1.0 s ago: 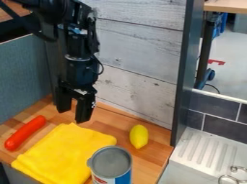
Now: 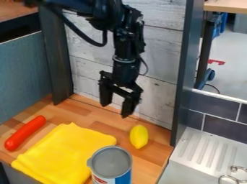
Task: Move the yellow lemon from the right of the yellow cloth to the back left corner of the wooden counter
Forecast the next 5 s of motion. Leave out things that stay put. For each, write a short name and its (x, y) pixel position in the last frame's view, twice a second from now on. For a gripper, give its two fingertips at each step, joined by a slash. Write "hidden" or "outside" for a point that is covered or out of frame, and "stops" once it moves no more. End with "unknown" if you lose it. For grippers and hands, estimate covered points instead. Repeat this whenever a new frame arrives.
yellow lemon: (139, 136) (139, 136) (139, 136) (140, 137) (120, 131) (94, 125) (69, 118) (58, 113) (56, 108) (55, 103) (56, 106)
black robot gripper: (105, 105)/(125, 116) (116, 117)/(140, 125) (122, 129)/(145, 135) (127, 137)/(149, 144) (109, 134)/(129, 140) (85, 127)/(104, 134) (61, 121)/(79, 129) (50, 115)/(67, 123) (48, 111)/(64, 118) (47, 106)/(62, 113) (48, 108)/(63, 115)

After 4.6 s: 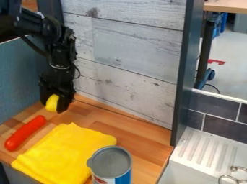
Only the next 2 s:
yellow lemon: (54, 103) (57, 107) (58, 109) (56, 108) (55, 107)
black robot gripper: (46, 105)/(61, 112) (49, 109)/(64, 116) (49, 111)/(65, 117) (46, 111)/(63, 117) (41, 106)/(59, 113)

